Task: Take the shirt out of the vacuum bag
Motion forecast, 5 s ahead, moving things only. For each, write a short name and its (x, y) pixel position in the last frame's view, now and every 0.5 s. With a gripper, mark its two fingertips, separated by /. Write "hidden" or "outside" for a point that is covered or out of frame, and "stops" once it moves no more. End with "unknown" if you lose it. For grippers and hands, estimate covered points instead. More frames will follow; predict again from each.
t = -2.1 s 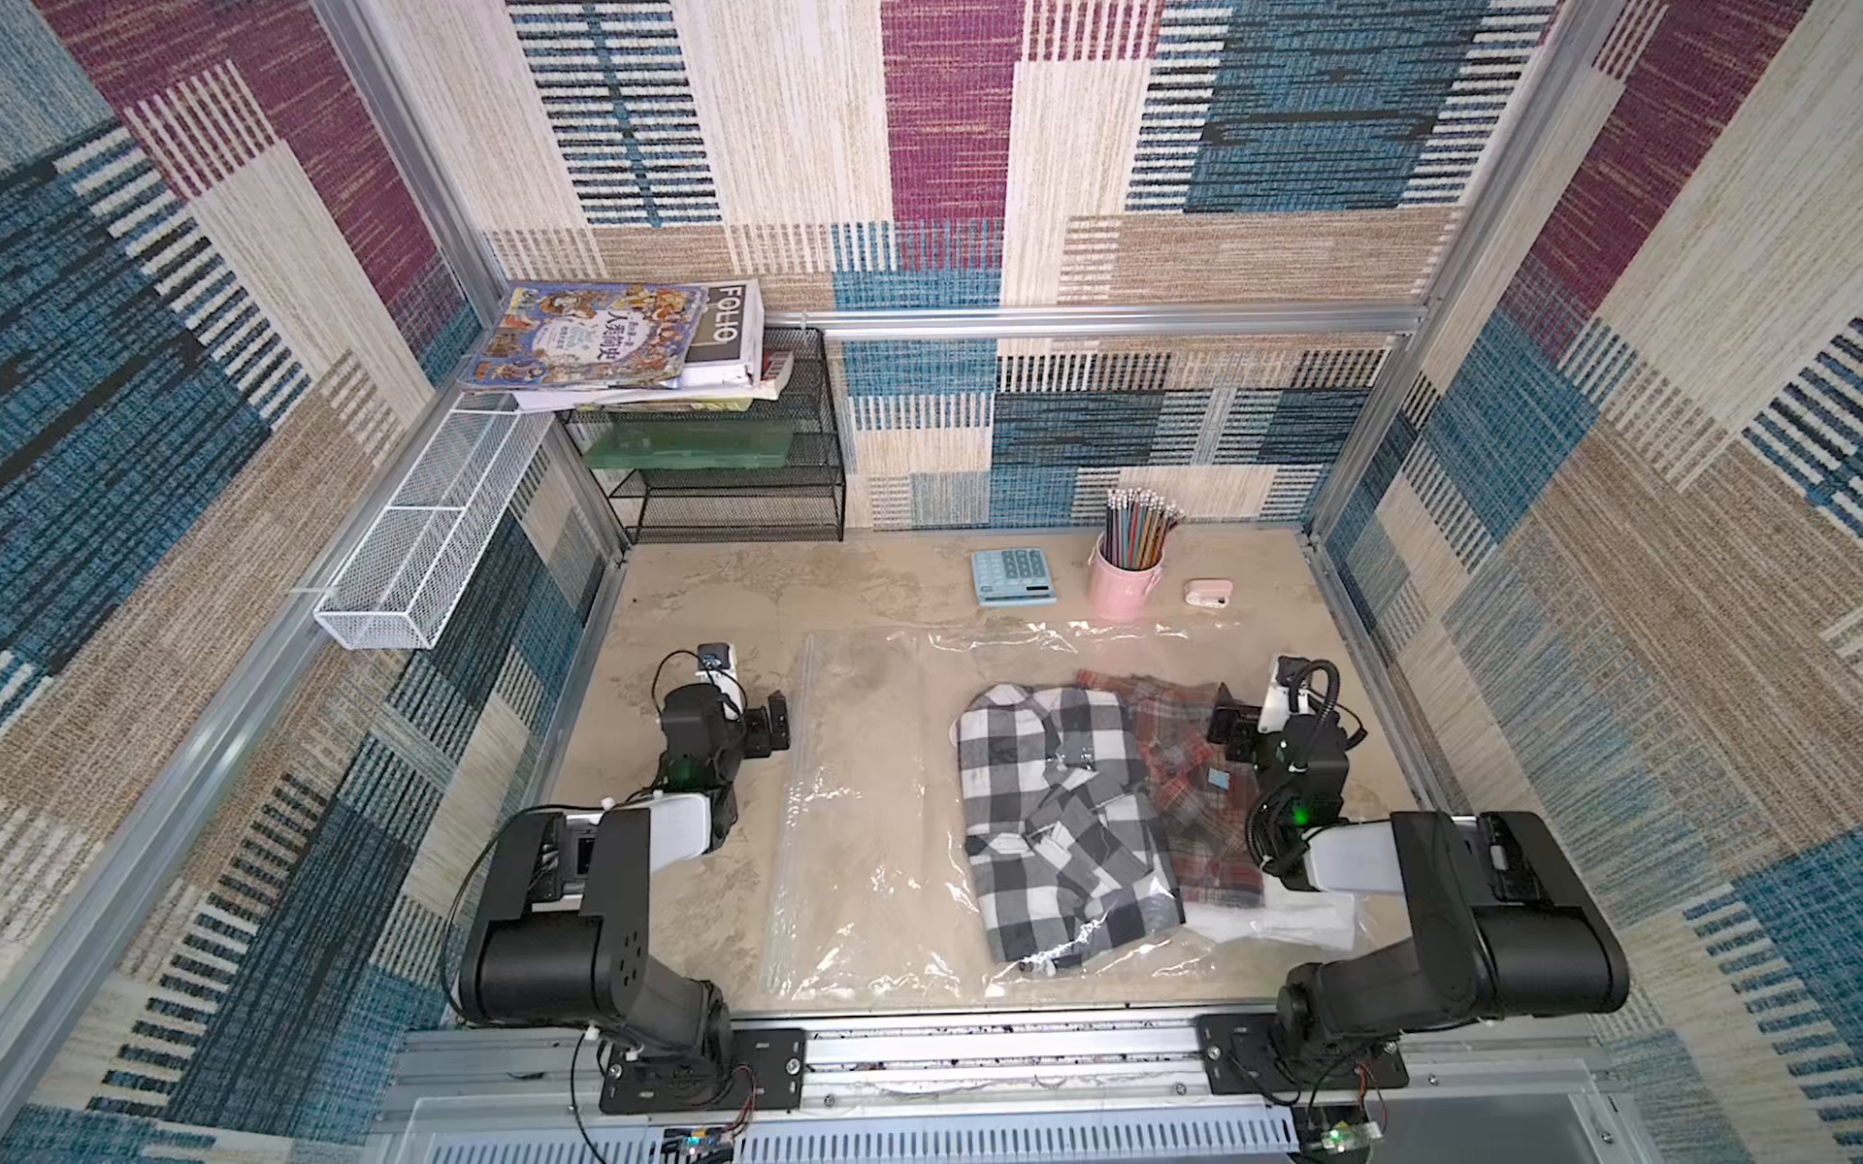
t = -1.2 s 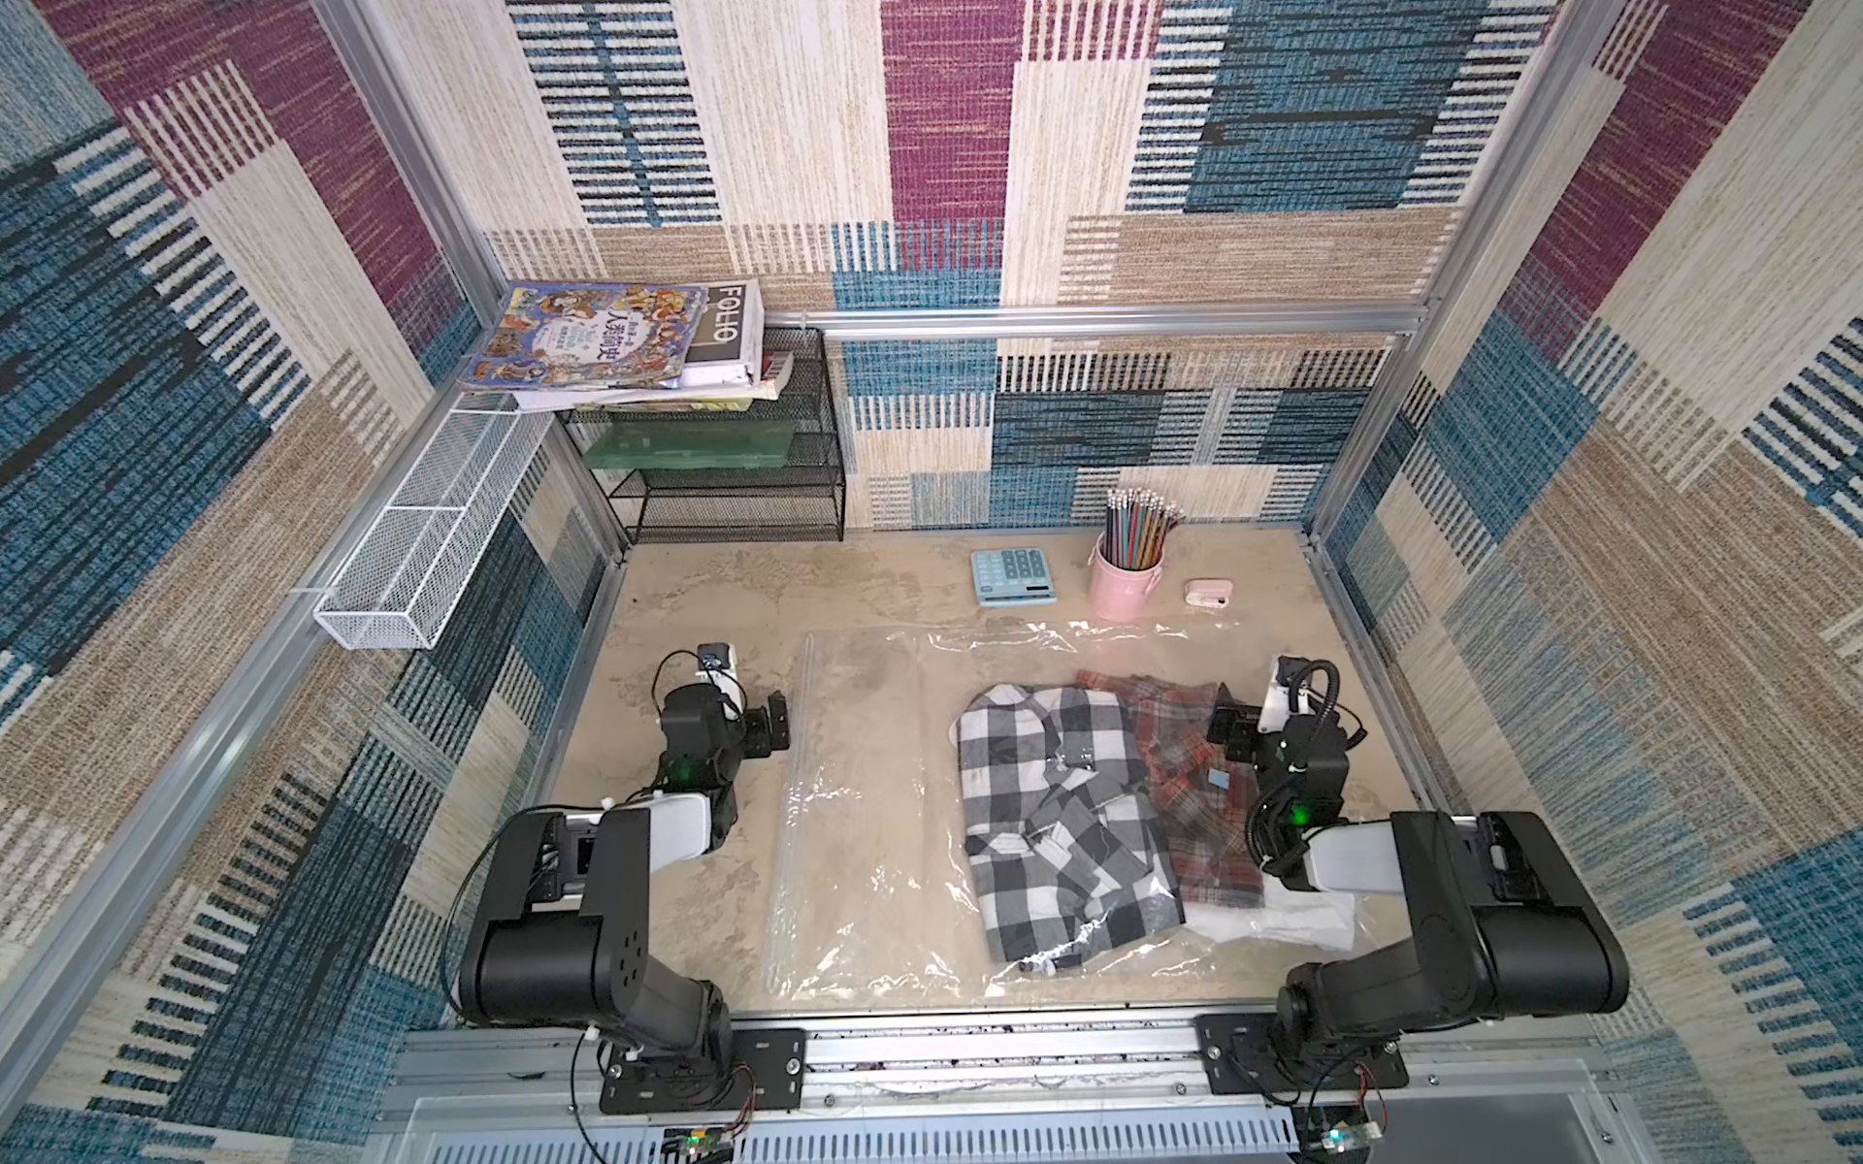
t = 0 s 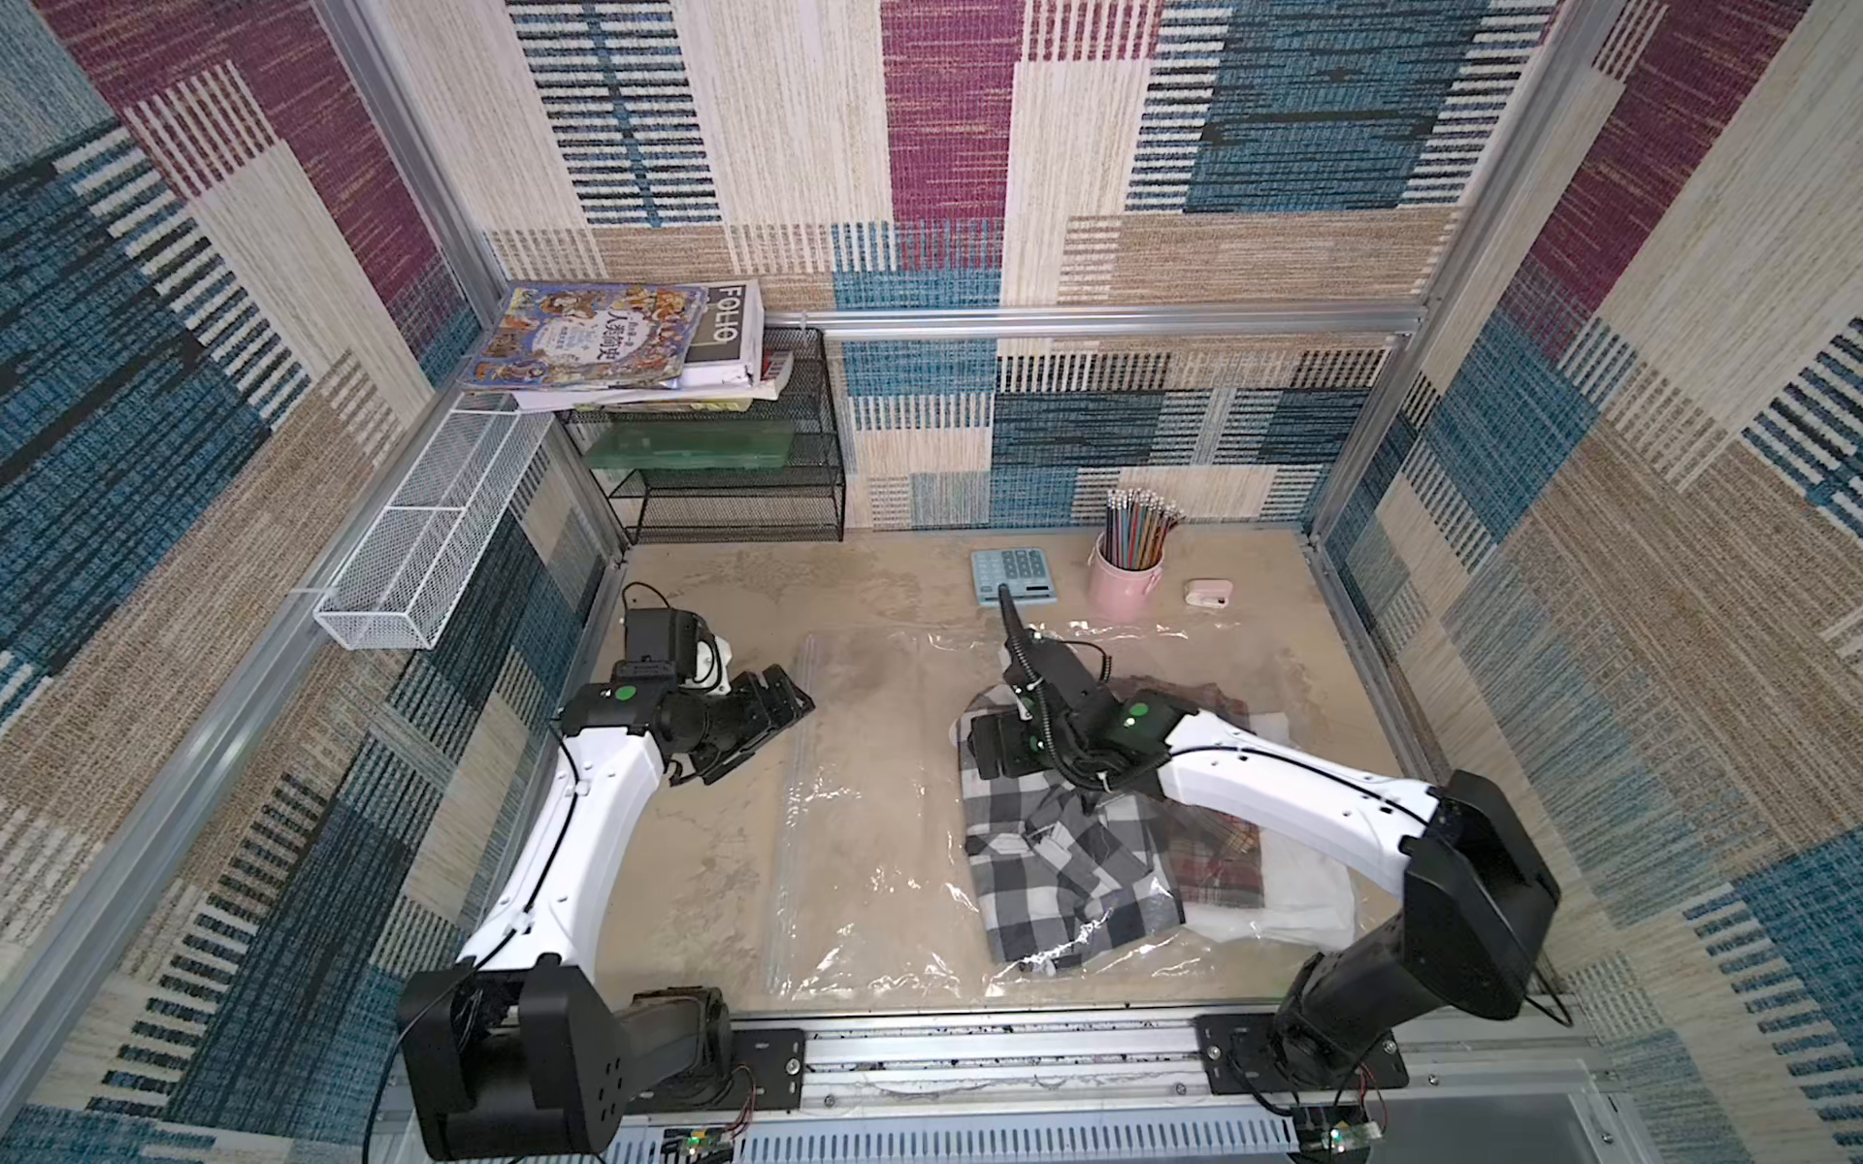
black and white checked shirt: (1062, 826) (1065, 821) (1100, 800) stops
clear plastic vacuum bag: (1054, 806) (1062, 797) (1095, 774) (1095, 774) (1095, 774) (1095, 774) (1095, 774) (1101, 779) stops
red plaid shirt: (1161, 789) (1164, 789) (1196, 783) stops
white folded garment: (1252, 826) (1255, 826) (1292, 824) stops
robot's left gripper: (755, 746)/(811, 704) (772, 765)/(829, 722) (775, 786)/(826, 747) (814, 775)/(845, 750) (824, 762)/(855, 741) (833, 755)/(862, 741) (866, 748)/(873, 745) (879, 753)/(880, 753) (879, 769)/(880, 769) (880, 762)/(881, 761) (871, 752)/(872, 751)
robot's right gripper: (974, 741)/(1042, 727) (1052, 787)/(1121, 786) (1078, 765)/(1146, 764) (995, 735)/(1057, 725) (988, 730)/(1049, 722) (990, 743)/(1051, 734) (974, 725)/(1034, 717) (857, 680)/(913, 671) (843, 713)/(899, 703) (877, 712)/(932, 713) (858, 685)/(911, 689)

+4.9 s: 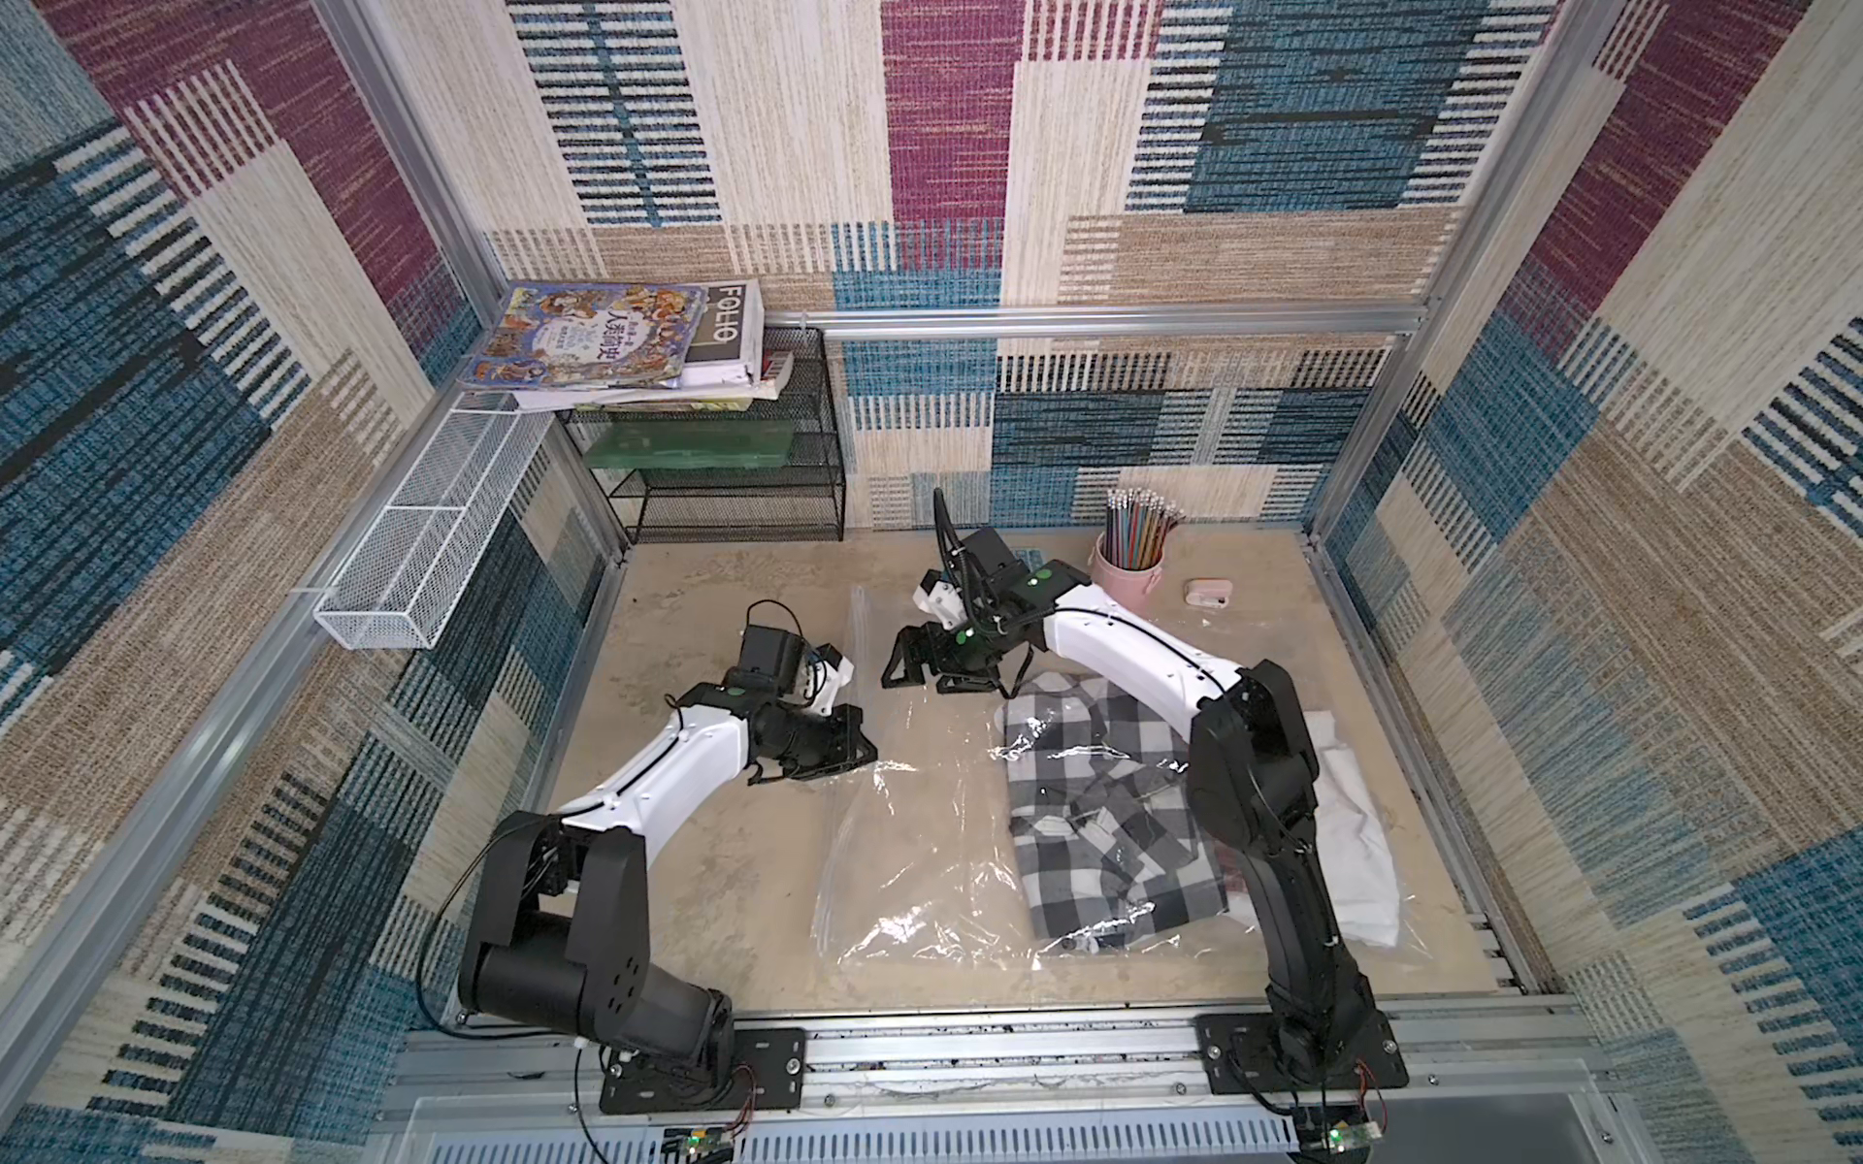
black and white checked shirt: (1109, 812) (1109, 812) (1109, 811) (1109, 809) (1109, 804) (1098, 798) (1095, 797) (1095, 794) (1093, 788) stops
robot's left gripper: (875, 755)/(876, 755) (873, 745)/(874, 745) (879, 739)/(880, 739) (829, 704)/(856, 695) (873, 700)/(891, 685) (940, 762)/(958, 749) (977, 808)/(1006, 794) (996, 831)/(1027, 818) (1025, 838)/(1028, 837) (1012, 820)/(1015, 819) (1006, 810)/(1009, 809)
robot's right gripper: (881, 684)/(934, 690) (839, 707)/(893, 709) (864, 714)/(889, 713) (896, 693)/(899, 692) (905, 665)/(906, 665) (883, 641)/(884, 641) (871, 638)/(872, 638) (863, 638)/(865, 638) (856, 646)/(857, 646) (848, 644)/(901, 643) (962, 607)/(1016, 615)

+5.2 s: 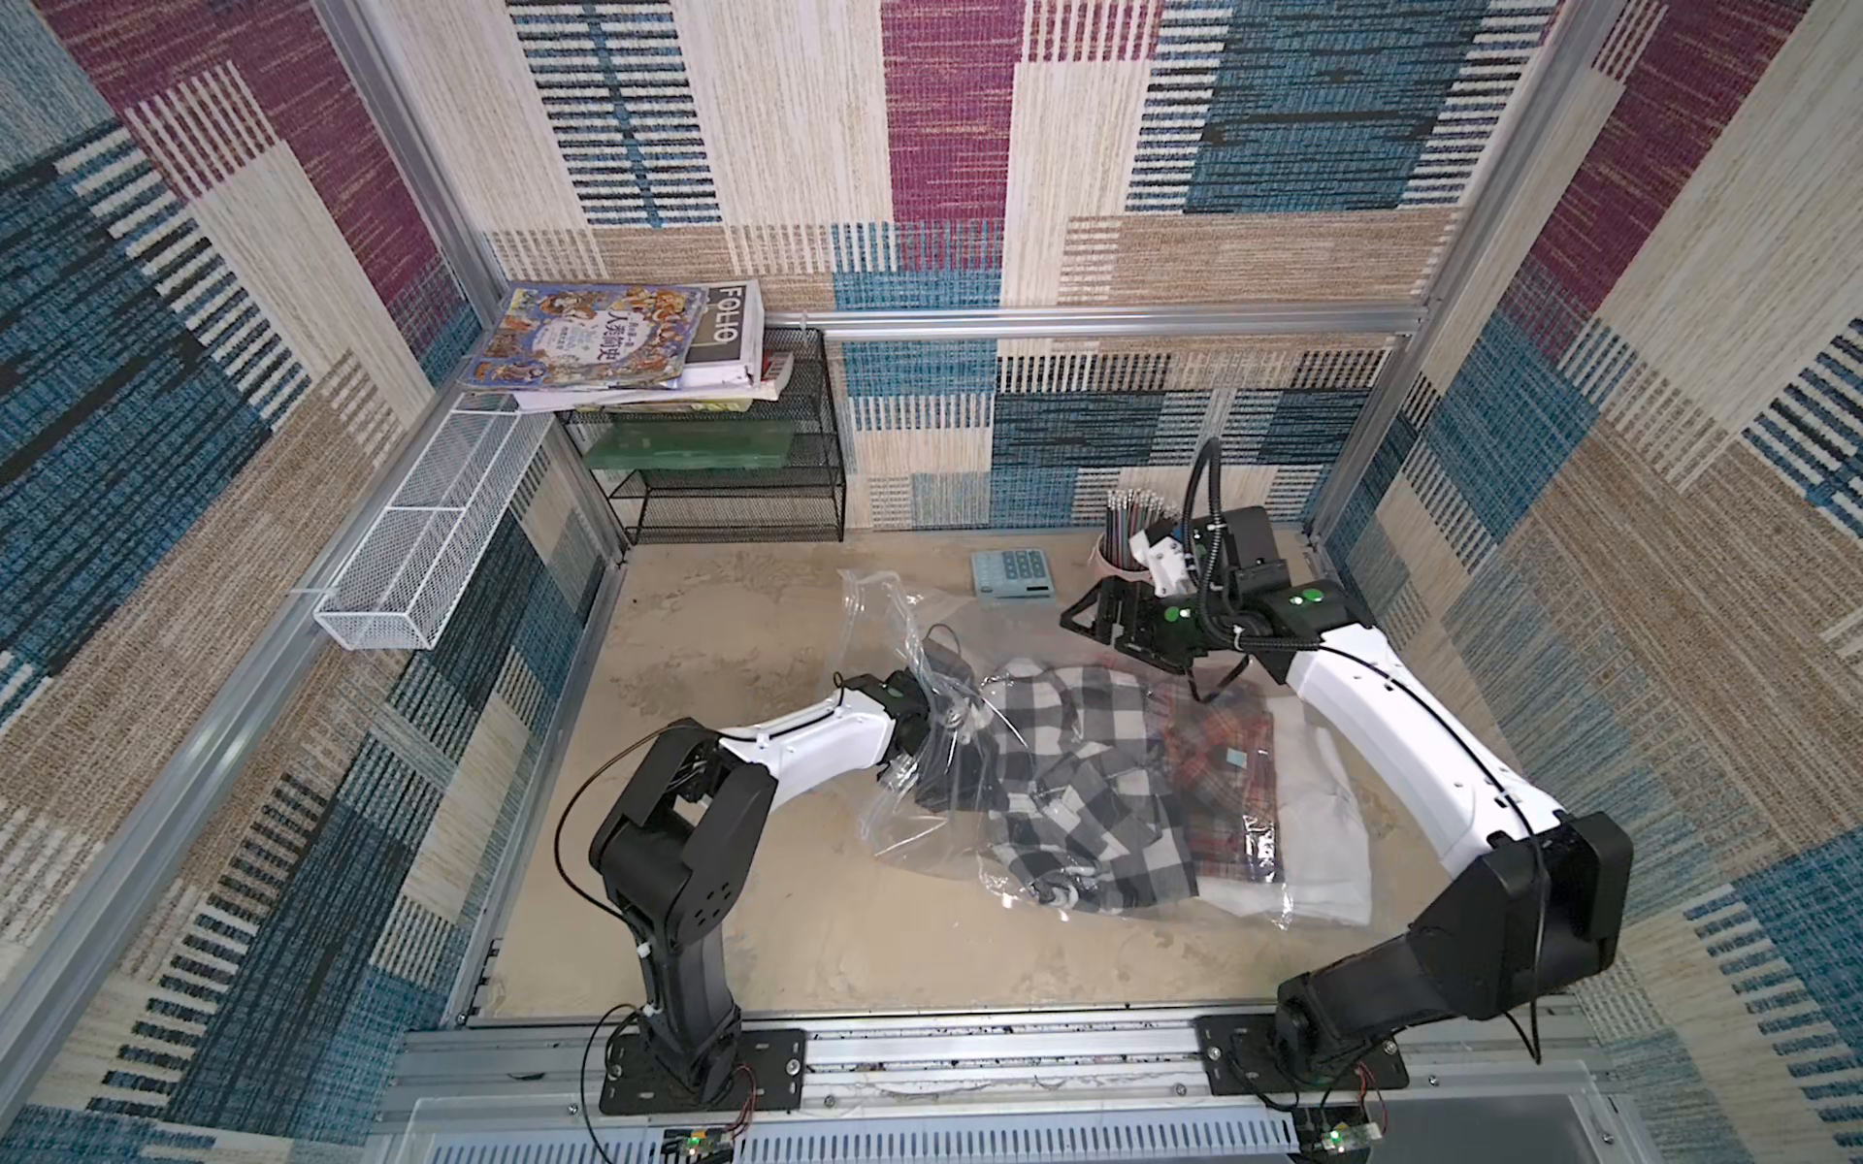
black and white checked shirt: (1080, 783) (1043, 780) (1001, 777) (926, 777) (859, 778) (795, 781) (757, 789) (742, 794) stops
clear plastic vacuum bag: (1097, 760) (1090, 765) (1080, 771) (1075, 778) stops
robot's left gripper: (1004, 806)/(1006, 805) (983, 794)/(986, 793) (926, 787)/(928, 785) (857, 782)/(859, 780) (788, 802)/(791, 799) (717, 807)/(719, 804) (671, 820)/(678, 811) (651, 790)/(720, 736) (674, 806)/(750, 791) (702, 806)/(769, 806) (711, 805)/(770, 804)
robot's right gripper: (1062, 620)/(1114, 643) (1155, 691)/(1204, 733) (1165, 710)/(1216, 753) (1170, 706)/(1222, 749) (1178, 707)/(1230, 751) (1196, 705)/(1246, 751) (1210, 696)/(1259, 743) (1208, 684)/(1258, 729) (1197, 675)/(1249, 717) (1185, 669)/(1237, 709) (1062, 699)/(1118, 721)

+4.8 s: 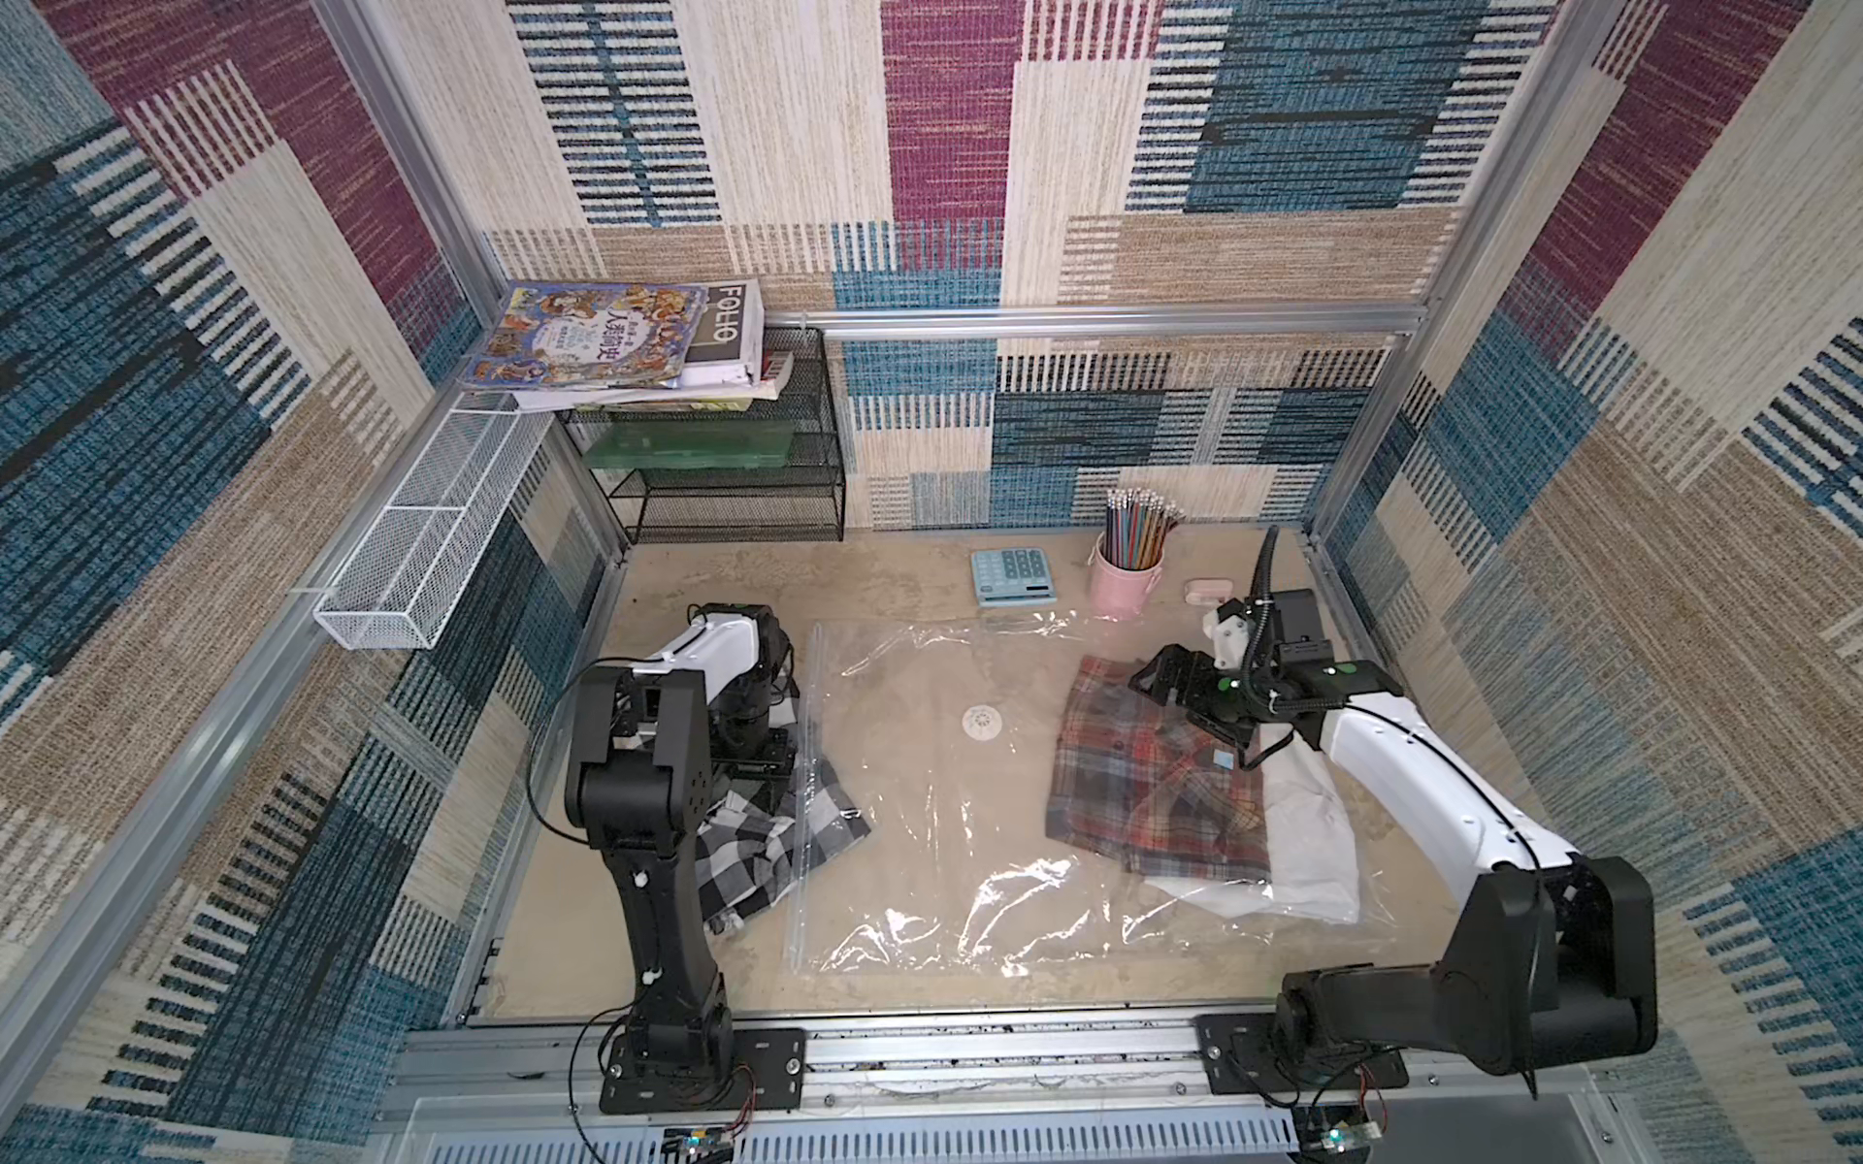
black and white checked shirt: (742, 794) (736, 794) (733, 805) (731, 812) (731, 813) (731, 815) (731, 815) (731, 815) (731, 815) (739, 765) (728, 698)
robot's left gripper: (713, 805)/(773, 807) (709, 817)/(768, 812) (701, 828)/(759, 812) (702, 843)/(759, 824) (703, 845)/(760, 825) (703, 846)/(760, 827) (704, 846)/(760, 825) (703, 845)/(759, 825) (703, 840)/(757, 816) (710, 783)/(759, 756) (704, 712)/(748, 682)
robot's right gripper: (1131, 683)/(1185, 714) (875, 669)/(933, 671) (793, 722)/(856, 714) (789, 752)/(852, 737) (803, 756)/(849, 743) (788, 751)/(849, 732) (799, 764)/(841, 750) (841, 761)/(842, 760) (972, 755)/(983, 753) (1005, 764)/(1016, 763) (1048, 779)/(1058, 779)

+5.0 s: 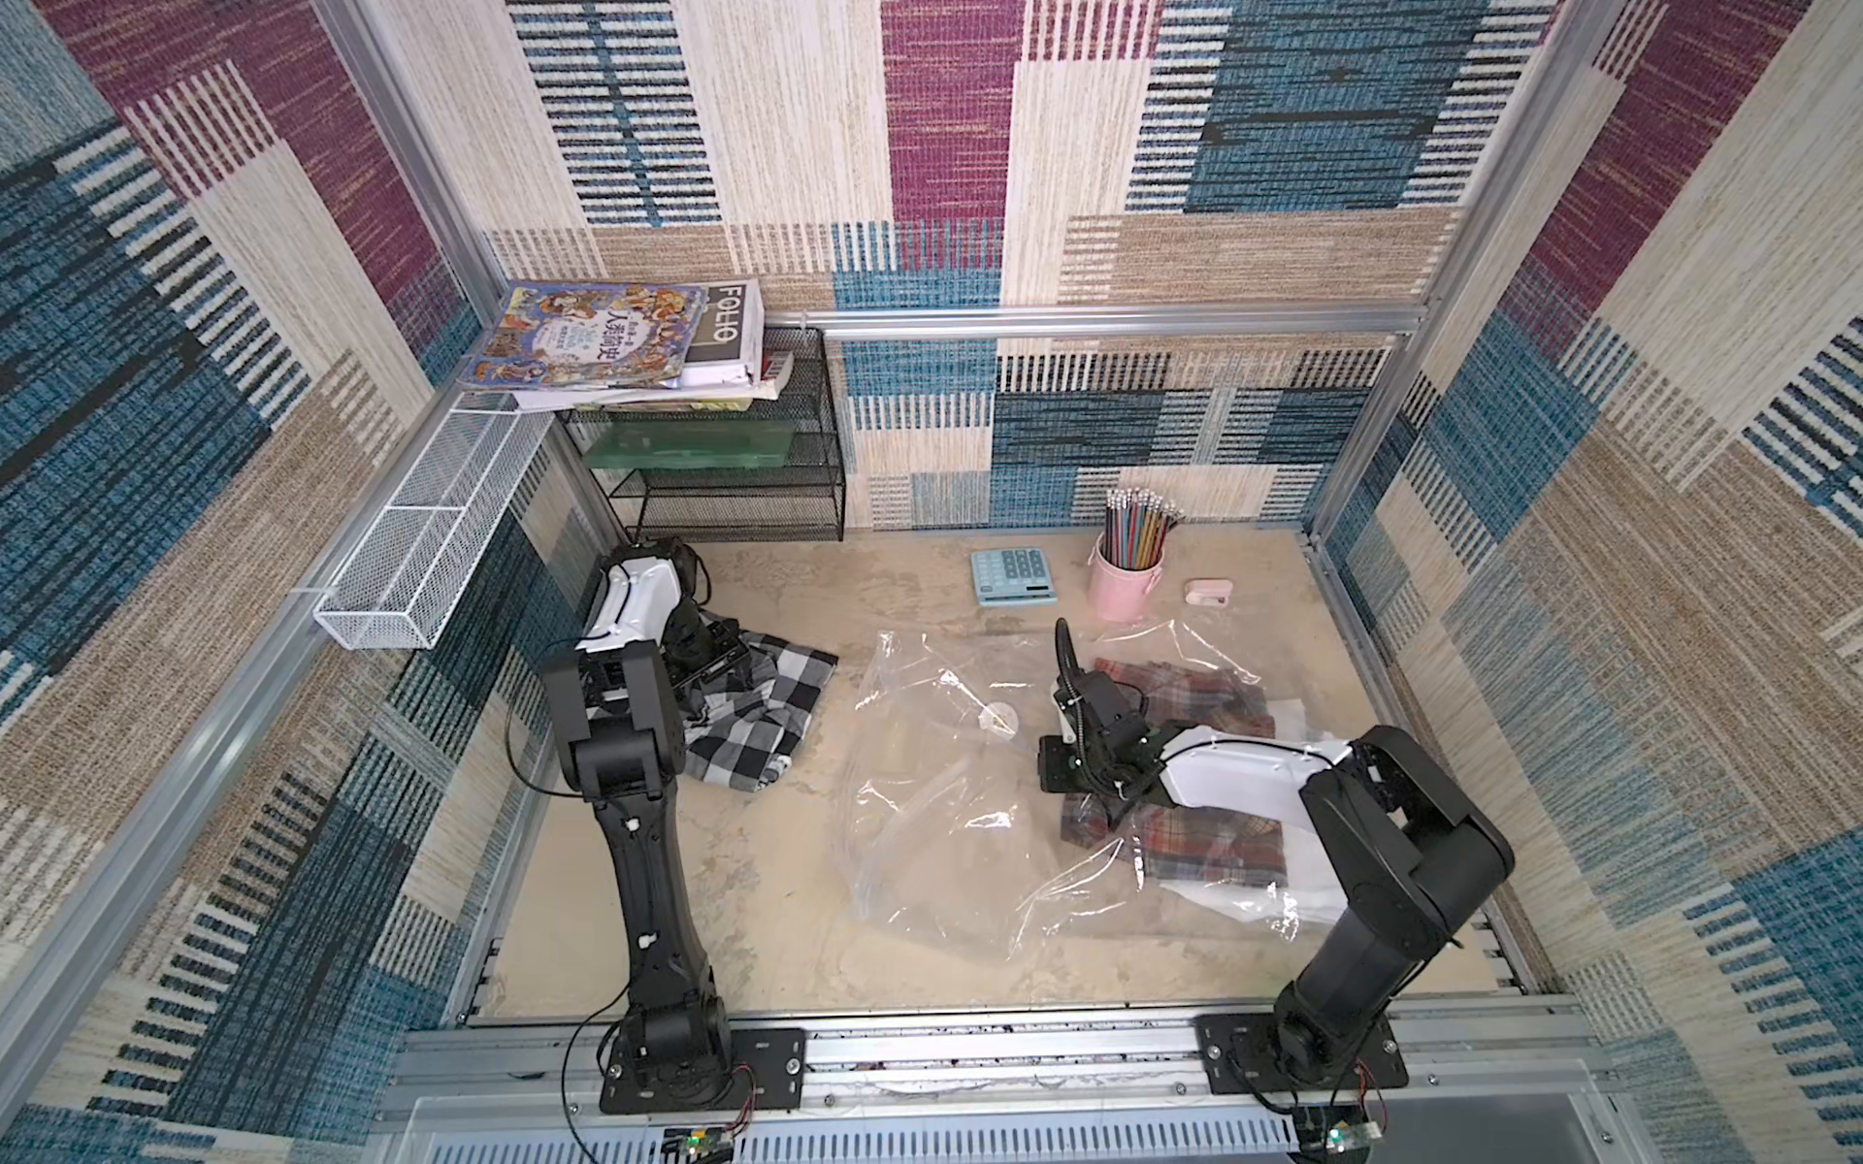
black and white checked shirt: (728, 698) (791, 668) (855, 638) (867, 631) (867, 631) (867, 631) (865, 614) stops
clear plastic vacuum bag: (1097, 786) (1099, 795) (1100, 804) (1098, 827) (1095, 853) (1097, 853) (1097, 841) (1089, 815) stops
red plaid shirt: (1173, 771) (1173, 774) (1173, 776) (1171, 792) stops
robot's left gripper: (704, 712)/(748, 682) (776, 689)/(817, 661) (842, 657)/(875, 621) (862, 644)/(889, 604) (831, 609)/(877, 567) (887, 704)/(918, 694) (953, 672)/(981, 658) (903, 532)/(948, 497) (789, 714)/(838, 686) (861, 804)/(891, 785) (885, 791)/(915, 771)
robot's right gripper: (1048, 779)/(1058, 779) (1047, 795)/(1057, 795) (1034, 847)/(1043, 845) (1014, 901)/(1021, 898) (1021, 934)/(1029, 931) (1035, 913)/(1043, 911) (1032, 884)/(1040, 883) (1004, 827)/(1012, 827) (1012, 814)/(1022, 814) (1010, 792)/(1020, 790) (920, 786)/(966, 769)

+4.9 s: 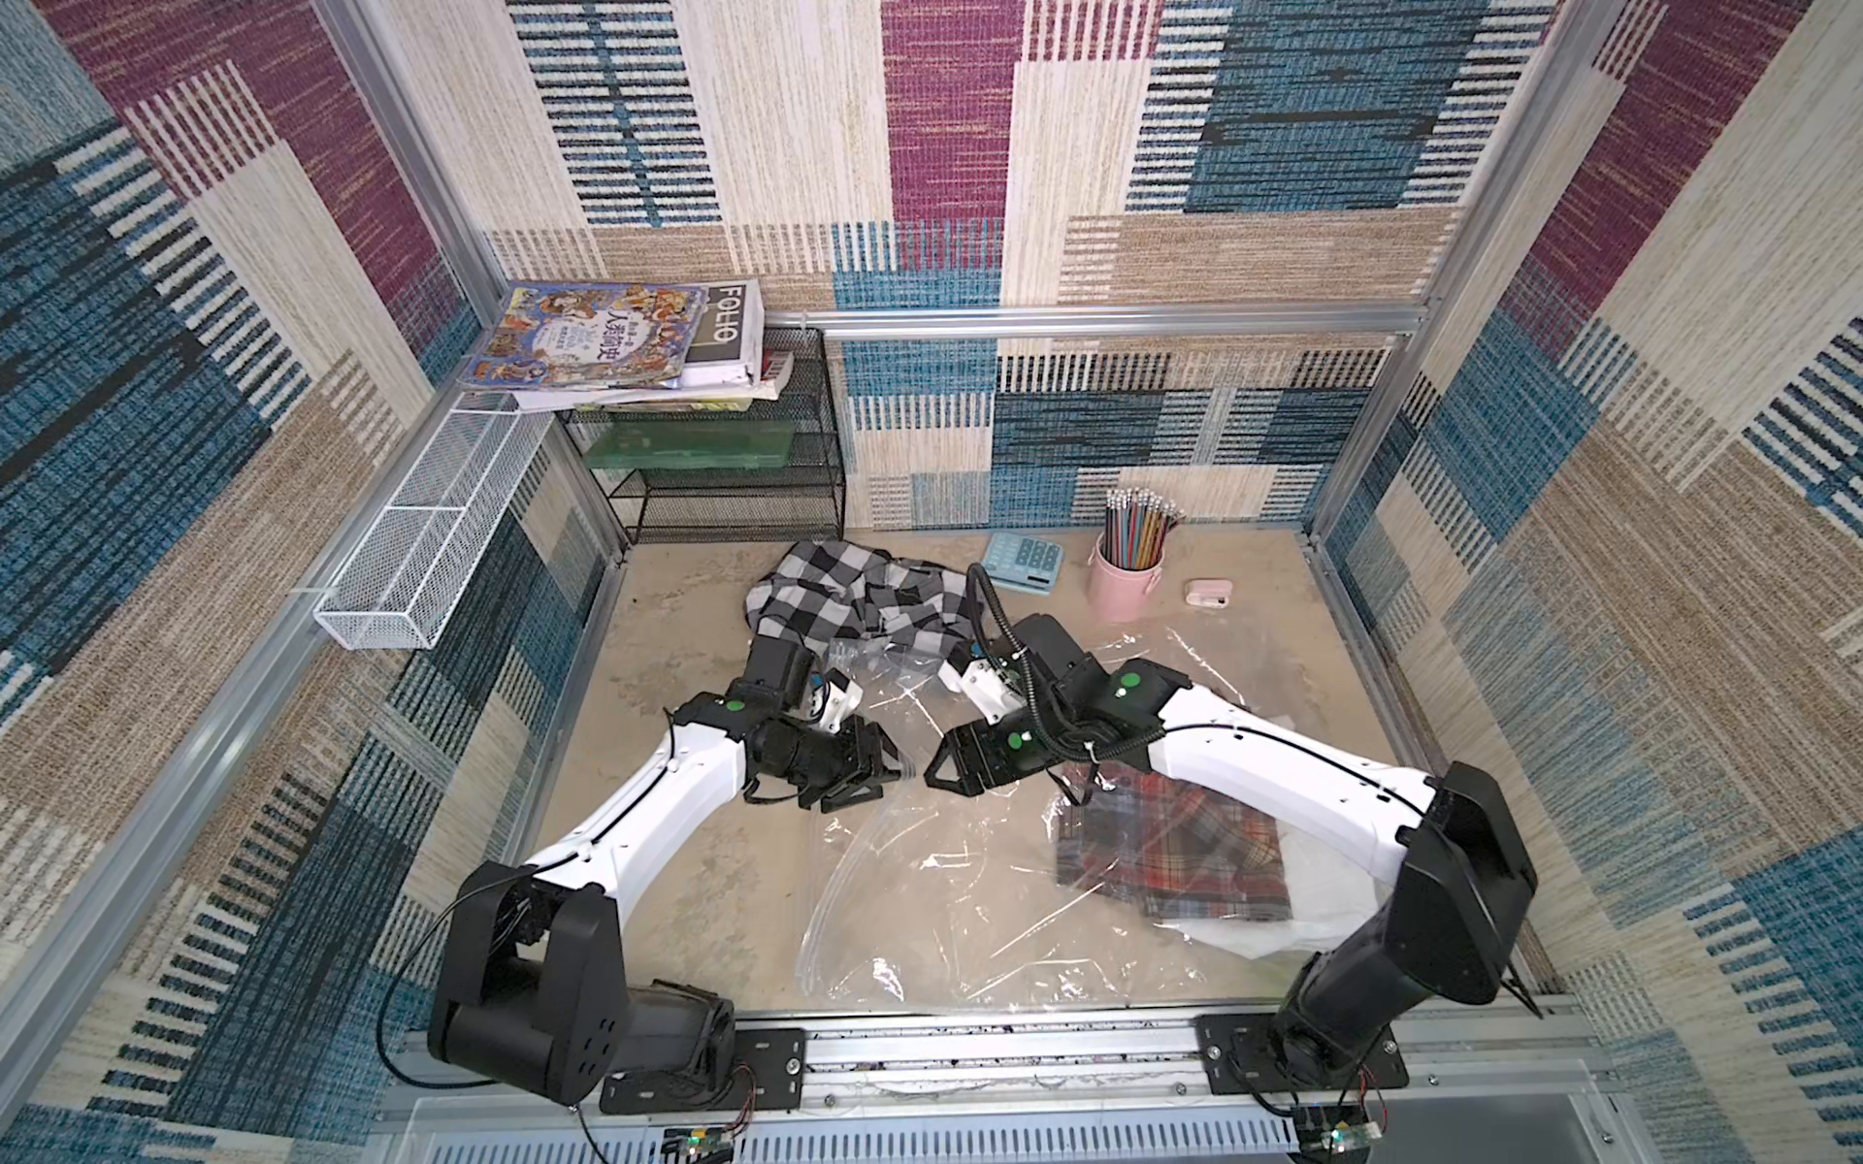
robot's left gripper: (883, 791)/(913, 771) (914, 784)/(943, 767) (954, 799)/(984, 784) (973, 797)/(996, 784) (977, 811)/(986, 805) (978, 812)/(986, 808) (978, 812)/(985, 808) (959, 809)/(968, 804) (938, 818)/(974, 796) (975, 827)/(1008, 804) (1032, 846)/(1068, 825)
robot's right gripper: (930, 777)/(970, 764) (910, 792)/(969, 780) (920, 811)/(979, 800) (942, 808)/(1001, 800) (982, 775)/(1031, 774) (962, 766)/(1006, 766) (968, 787)/(1002, 783) (971, 774)/(974, 773) (937, 715)/(939, 715) (914, 715)/(917, 715) (927, 725)/(930, 725)

